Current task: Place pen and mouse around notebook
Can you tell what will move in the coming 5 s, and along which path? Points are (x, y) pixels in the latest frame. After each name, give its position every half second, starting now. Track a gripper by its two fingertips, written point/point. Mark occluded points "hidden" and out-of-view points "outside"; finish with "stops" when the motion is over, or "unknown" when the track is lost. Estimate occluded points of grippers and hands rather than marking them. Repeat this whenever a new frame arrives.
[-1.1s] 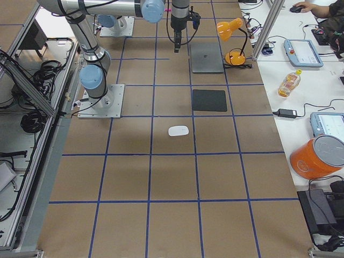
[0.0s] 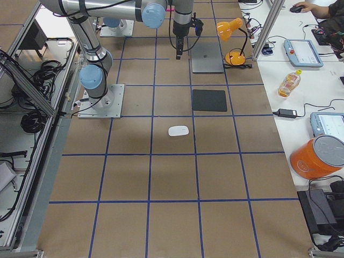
white computer mouse: (178, 131) (178, 131) (178, 131) (178, 131) (178, 131) (178, 131) (179, 131) (180, 131) (180, 131) (190, 118) (201, 105)
pink pen: (172, 10) (172, 10) (172, 10) (172, 10) (172, 10) (172, 10) (173, 14) (175, 20) (176, 26) (173, 37) (169, 47)
left gripper: outside outside (174, 6)/(174, 3) (172, 9)/(172, 6) (171, 12)/(171, 8) (170, 11)/(170, 9) (172, 16)/(172, 14) (175, 21)/(173, 19) (177, 26)/(175, 25) (175, 37)/(171, 36) (172, 47)/(167, 47)
right gripper: (178, 60)/(178, 56) (182, 88)/(183, 84) (186, 115)/(186, 110) (185, 126)/(185, 119) (184, 137)/(184, 128) (183, 138)/(183, 129) (184, 137)/(184, 128) (185, 137)/(185, 128) (185, 136)/(185, 128) (194, 123)/(194, 116) (204, 110)/(204, 102)

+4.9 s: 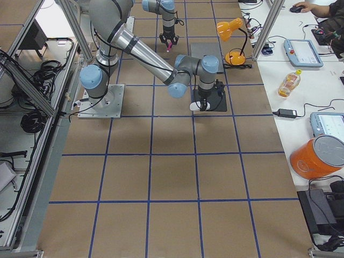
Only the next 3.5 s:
white computer mouse: (200, 106) (205, 101) (209, 97) stops
pink pen: (169, 47) hidden hidden hidden hidden (171, 58) stops
left gripper: (171, 46)/(167, 46) (173, 52)/(168, 52) (174, 56)/(169, 55) (176, 40)/(173, 39) (178, 24)/(176, 22) (180, 15)/(178, 12) outside outside
right gripper: (203, 111)/(203, 103) (208, 106)/(207, 98) (212, 101)/(211, 94) (211, 97)/(211, 90) (211, 92)/(210, 87) (206, 85)/(206, 80) (195, 72)/(195, 68) (183, 59)/(184, 56)

